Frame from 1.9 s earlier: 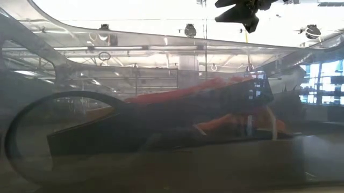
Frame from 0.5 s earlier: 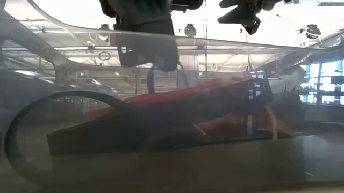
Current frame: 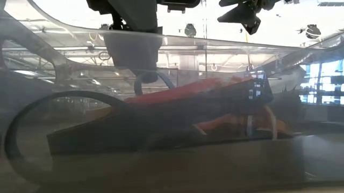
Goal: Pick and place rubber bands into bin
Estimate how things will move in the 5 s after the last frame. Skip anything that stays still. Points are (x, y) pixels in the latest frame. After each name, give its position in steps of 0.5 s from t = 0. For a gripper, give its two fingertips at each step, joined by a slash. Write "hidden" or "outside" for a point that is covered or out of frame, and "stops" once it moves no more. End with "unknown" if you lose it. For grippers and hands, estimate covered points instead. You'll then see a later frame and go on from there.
left gripper: (149, 78)/(150, 83) (134, 73)/(138, 75) (128, 41)/(127, 38) (142, 40)/(139, 25) (158, 72)/(155, 62) (161, 102)/(156, 96) (158, 112)/(153, 108) (154, 117)/(150, 113) (153, 118)/(151, 116) (153, 116)/(151, 114) (153, 114)/(151, 113)
right gripper: (219, 4)/(217, 20) (219, 4)/(217, 20) (218, 4)/(217, 20) (215, 11)/(215, 25) (214, 19)/(215, 31) (225, 24)/(227, 34) (229, 22)/(231, 31) (230, 19)/(232, 28) stops

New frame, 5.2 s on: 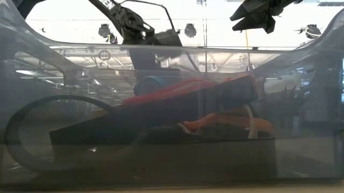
green rubber band: hidden hidden hidden hidden hidden (123, 94) (60, 125) stops
left gripper: (153, 114)/(151, 112) (157, 82)/(155, 80) (165, 21)/(163, 18) outside outside (138, 75)/(133, 73) outside (118, 66)/(121, 61) (120, 90)/(122, 84) (123, 117)/(124, 113) (123, 127)/(125, 124)
right gripper: (230, 19)/(232, 28) (230, 19)/(232, 29) (231, 20)/(233, 30) (231, 20)/(233, 30) (232, 21)/(234, 31) (233, 21)/(234, 31) (233, 21)/(234, 31) (232, 22)/(234, 32) (229, 26)/(232, 35) (228, 28)/(232, 37) (227, 28)/(232, 38)

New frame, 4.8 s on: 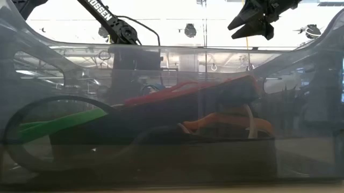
wide blue rubber band: hidden hidden hidden hidden hidden (125, 21) (150, 57) (172, 85) (170, 79) stops
left gripper: (123, 127)/(125, 123) (123, 127)/(125, 125) (125, 99)/(126, 97) outside outside outside outside (155, 43)/(150, 81) outside outside outside
right gripper: (227, 28)/(232, 38) (227, 28)/(232, 38) (228, 28)/(232, 38) (230, 34)/(234, 42) (231, 40)/(236, 47) (232, 43)/(236, 49) (231, 40)/(234, 48) (231, 38)/(233, 47) (230, 36)/(231, 45) (207, 31)/(212, 38) (208, 55)/(212, 61)

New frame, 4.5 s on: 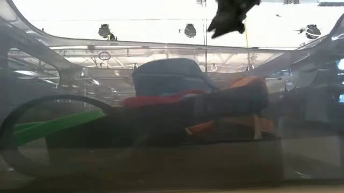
orange rubber band: hidden hidden hidden hidden hidden hidden hidden hidden (205, 24) (207, 58) (206, 73)
right gripper: (207, 31)/(212, 38) (208, 55)/(212, 61) (209, 79)/(212, 83) (211, 103)/(212, 106) (210, 110)/(211, 112) (211, 109)/(212, 110) outside outside (198, 2)/(201, 4) (200, 38)/(205, 45) (195, 44)/(199, 48)

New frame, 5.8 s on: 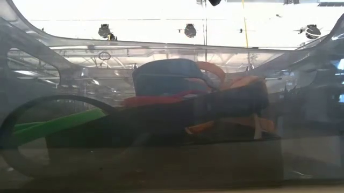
right gripper: (189, 0)/(190, 0) (173, 29)/(174, 42) (164, 77)/(166, 83) (164, 102)/(167, 106) (167, 110)/(169, 113) (168, 115)/(170, 116) (168, 115)/(170, 117) (167, 114)/(169, 116) (161, 102)/(163, 103) (147, 66)/(149, 68) outside

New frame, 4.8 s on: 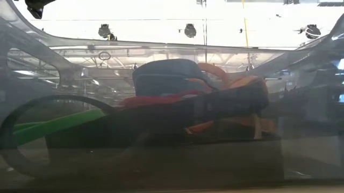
green rubber band: hidden hidden (134, 63) (151, 43) (135, 108) (129, 121) stops
left gripper: outside outside outside outside outside (72, 0)/(80, 9) (80, 20)/(87, 31) (85, 31)/(87, 37) (88, 36)/(87, 37) stops
right gripper: outside outside (132, 52)/(137, 55) (147, 18)/(181, 27) outside outside outside outside (257, 22)/(253, 33) (249, 41)/(250, 42) (254, 42)/(254, 43)

